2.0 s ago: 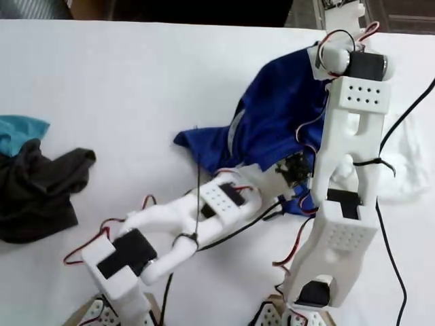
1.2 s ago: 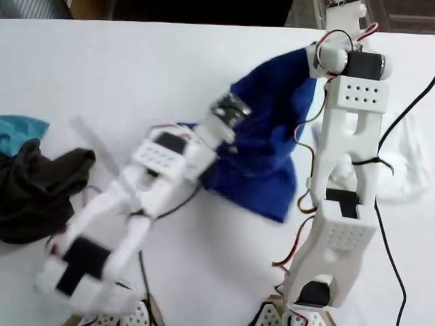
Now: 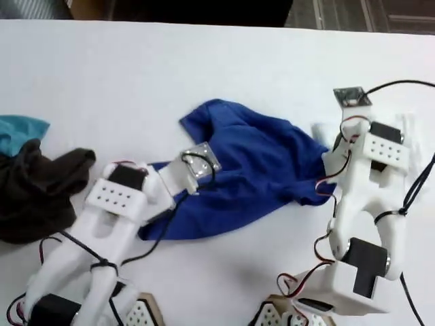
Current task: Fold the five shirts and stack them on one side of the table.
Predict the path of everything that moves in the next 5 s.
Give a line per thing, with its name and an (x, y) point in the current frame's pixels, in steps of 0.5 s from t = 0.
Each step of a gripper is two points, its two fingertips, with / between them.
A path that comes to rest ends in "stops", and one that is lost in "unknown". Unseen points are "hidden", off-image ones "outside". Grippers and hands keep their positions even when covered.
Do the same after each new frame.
blue printed T-shirt: (235, 172) (232, 175) (232, 175) (232, 175) (232, 175) (232, 175) (232, 172) (229, 171) (226, 170) (224, 173) (223, 174)
left gripper: (161, 213)/(157, 209) (175, 219)/(148, 200) (180, 237)/(162, 212) (181, 229)/(161, 204) (182, 226)/(160, 201) (182, 229)/(166, 209) (179, 212)/(173, 206) (191, 218)/(186, 212) (202, 224)/(198, 218) (186, 248)/(183, 219) (180, 256)/(178, 221)
right gripper: (333, 175)/(338, 177) (332, 179)/(337, 180) (332, 179)/(337, 180) (332, 179)/(337, 180) (332, 179)/(337, 180) (332, 179)/(337, 180) (332, 179)/(337, 180) (339, 165)/(345, 167) (347, 152)/(352, 153) stops

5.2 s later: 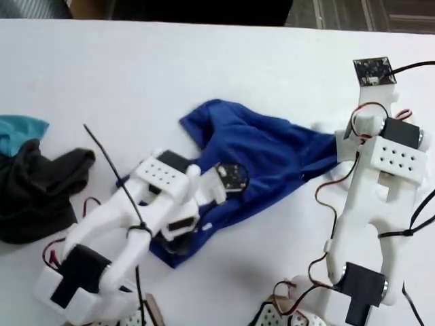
blue printed T-shirt: (223, 174) (223, 174) (223, 174) (223, 174) (223, 174) (225, 164) (228, 157) (233, 156) (237, 155) (241, 156) (244, 156)
left gripper: (181, 255)/(178, 222) (177, 249)/(175, 234) (177, 251)/(176, 233) (178, 250)/(178, 226) (185, 247)/(184, 237) (179, 222)/(176, 217) (172, 205)/(168, 201) (171, 205)/(167, 201) (173, 206)/(169, 202) (183, 211)/(178, 204) (193, 216)/(188, 207)
right gripper: (347, 151)/(353, 153) (347, 151)/(353, 153) (344, 151)/(349, 152) (340, 151)/(345, 152) (339, 153)/(344, 154) (340, 141)/(345, 142) (341, 127)/(347, 128) (342, 117)/(348, 119) (343, 110)/(349, 112) (342, 112)/(348, 113) (341, 114)/(347, 115)

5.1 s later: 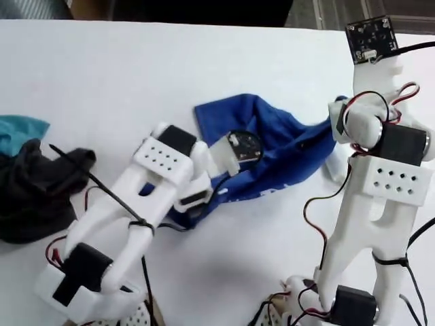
blue printed T-shirt: (245, 156) (245, 156) (246, 157) (245, 156) (241, 156) (236, 156) stops
left gripper: (195, 217)/(190, 208) (196, 217)/(190, 203) (204, 230)/(202, 209) (199, 218)/(196, 206) (182, 192)/(178, 187) (167, 174)/(161, 165) (182, 195)/(170, 178) (190, 207)/(175, 187) (187, 208)/(173, 190) (184, 209)/(171, 192) (180, 208)/(173, 199)

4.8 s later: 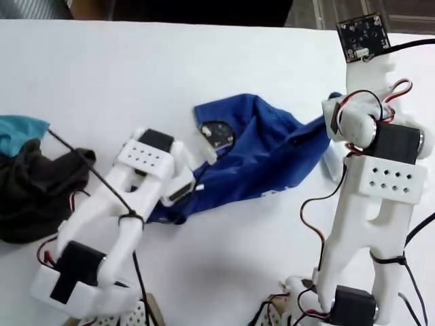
blue printed T-shirt: (237, 157) (237, 157) (238, 155) (260, 134) (270, 134) (272, 149) (276, 168) (258, 187) (247, 194) (241, 186) (235, 175)
left gripper: (181, 209)/(172, 197) (178, 206)/(174, 202) (181, 194)/(177, 190) (173, 162)/(169, 157) (145, 139)/(141, 140) (99, 128)/(99, 139) (94, 132)/(94, 142) (52, 143)/(60, 152) (37, 146)/(46, 156) (48, 126)/(55, 136) (64, 100)/(67, 110)
right gripper: (334, 111)/(341, 112) (334, 111)/(341, 112) (336, 101)/(342, 102) (378, 52)/(387, 52) (406, 45)/(415, 45) (424, 71)/(434, 72) (430, 94)/(434, 97) (431, 129)/(434, 133) (432, 146)/(434, 151) (431, 125)/(434, 129) (429, 96)/(434, 99)

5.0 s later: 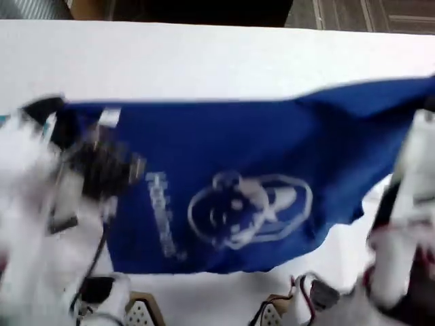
blue printed T-shirt: (235, 175) (227, 159) (220, 143) (219, 156) (219, 167) (219, 171) (217, 175) stops
left gripper: (64, 100)/(67, 110) (92, 88)/(92, 92) (121, 77)/(117, 74) (136, 103)/(132, 99) (141, 127)/(136, 122) (140, 162)/(136, 158) (140, 194)/(135, 190) (141, 206)/(137, 201) (141, 209)/(137, 204) (137, 211)/(133, 204) (140, 206)/(124, 185)
right gripper: (429, 96)/(434, 99) (386, 78)/(391, 80) (342, 59)/(348, 61) (325, 87)/(330, 88) (321, 108)/(326, 109) (318, 140)/(324, 140) (313, 174)/(319, 175) (313, 194)/(319, 194) (302, 208)/(309, 209) (304, 211)/(315, 209) (306, 202)/(325, 196)

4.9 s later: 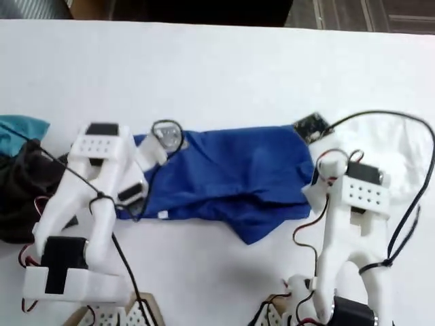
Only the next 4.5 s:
left gripper: (138, 213)/(122, 192) (148, 178)/(128, 161) (160, 167)/(139, 152) (167, 195)/(149, 177) (158, 213)/(141, 194) (147, 213)/(132, 196) (144, 216)/(136, 206) (142, 214)/(136, 206) (139, 211)/(134, 205) (137, 208)/(133, 203)
right gripper: (307, 204)/(326, 199) (303, 191)/(324, 185) (299, 182)/(320, 176) (295, 185)/(313, 180) (292, 192)/(309, 187) stops

